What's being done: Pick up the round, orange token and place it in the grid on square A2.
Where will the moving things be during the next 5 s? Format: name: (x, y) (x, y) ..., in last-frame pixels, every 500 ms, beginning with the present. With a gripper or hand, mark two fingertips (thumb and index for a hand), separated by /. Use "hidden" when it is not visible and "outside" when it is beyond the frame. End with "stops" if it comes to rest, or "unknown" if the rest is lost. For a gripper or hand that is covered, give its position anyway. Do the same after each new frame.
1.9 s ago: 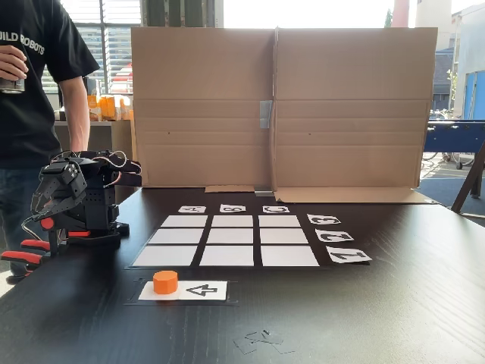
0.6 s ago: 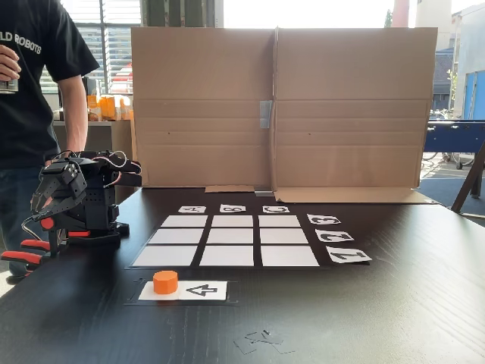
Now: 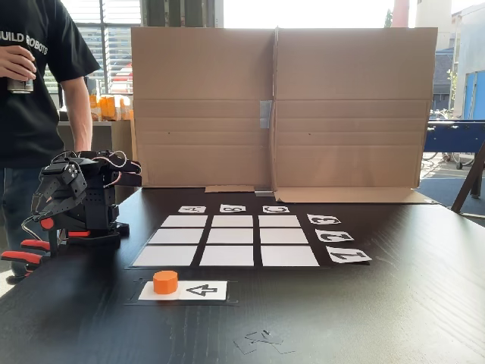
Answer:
orange token: (165, 282) (165, 282) (165, 282) (165, 282) (165, 282) (165, 282) (165, 282) (165, 282) (165, 281) (163, 281) (157, 273)
drink can: (20, 71) (29, 71) (21, 70) (7, 69) hidden hidden hidden (71, 74) (97, 75) (102, 73) (92, 71)
hand on the left: (22, 52)/(35, 59) (30, 52)/(42, 60) (21, 52)/(34, 60) (6, 51)/(18, 59) outside outside outside (69, 57)/(82, 63) (97, 58)/(109, 64) (103, 55)/(115, 62) (94, 53)/(107, 60)
hand on the right: (55, 162)/(53, 199) (58, 162)/(53, 198) (54, 161)/(40, 199) (43, 160)/(26, 199) (24, 156)/(10, 196) (24, 151)/(15, 189) (49, 151)/(45, 188) (102, 160)/(103, 193) outside outside outside
gripper: (32, 219)/(32, 219) (38, 221)/(38, 221) (69, 202)/(60, 191) (92, 201)/(83, 190) (119, 227)/(116, 227) (138, 251)/(140, 259) (155, 260)/(162, 272) (158, 274)/(164, 289) (159, 280)/(163, 289) (160, 281)/(162, 287) (151, 273)/(154, 278)

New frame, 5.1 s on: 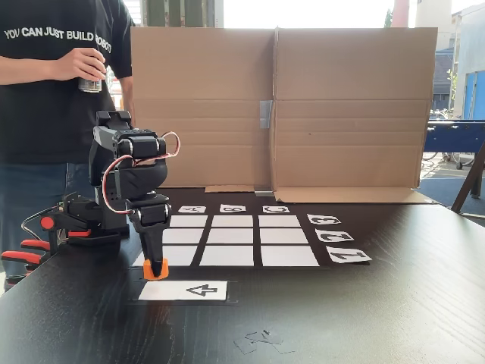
orange token: (155, 269) (158, 237) (180, 213) (192, 207) (186, 209) (173, 221) (174, 230) stops
hand on the right: outside (111, 160)/(114, 195) (125, 159)/(125, 195) (126, 159)/(125, 195) (126, 158)/(124, 195) (125, 158)/(121, 195) (124, 157)/(112, 193) (123, 155)/(105, 192) (121, 155)/(105, 192) (119, 155)/(106, 192) (116, 156)/(107, 194)
gripper: (150, 269)/(153, 274) (150, 241)/(160, 242) (170, 219)/(184, 217) (186, 211)/(198, 209) (178, 212)/(188, 209) (165, 227)/(175, 224) (167, 236)/(175, 233) (165, 240)/(176, 235) (171, 234)/(199, 222) (199, 206)/(230, 182) (185, 172)/(207, 143)

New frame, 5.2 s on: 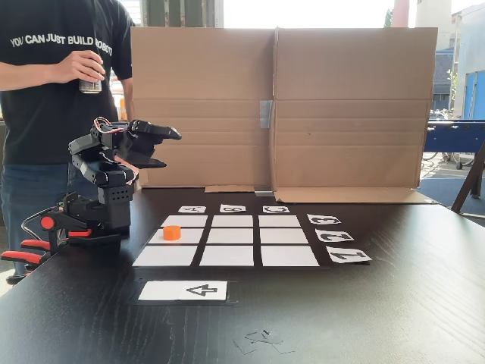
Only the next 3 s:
hand on the right: (115, 157)/(107, 194) (117, 165)/(116, 199) stops
gripper: (167, 166)/(179, 147) (103, 167)/(103, 167) (46, 206)/(46, 206) (38, 218)/(38, 218) stops

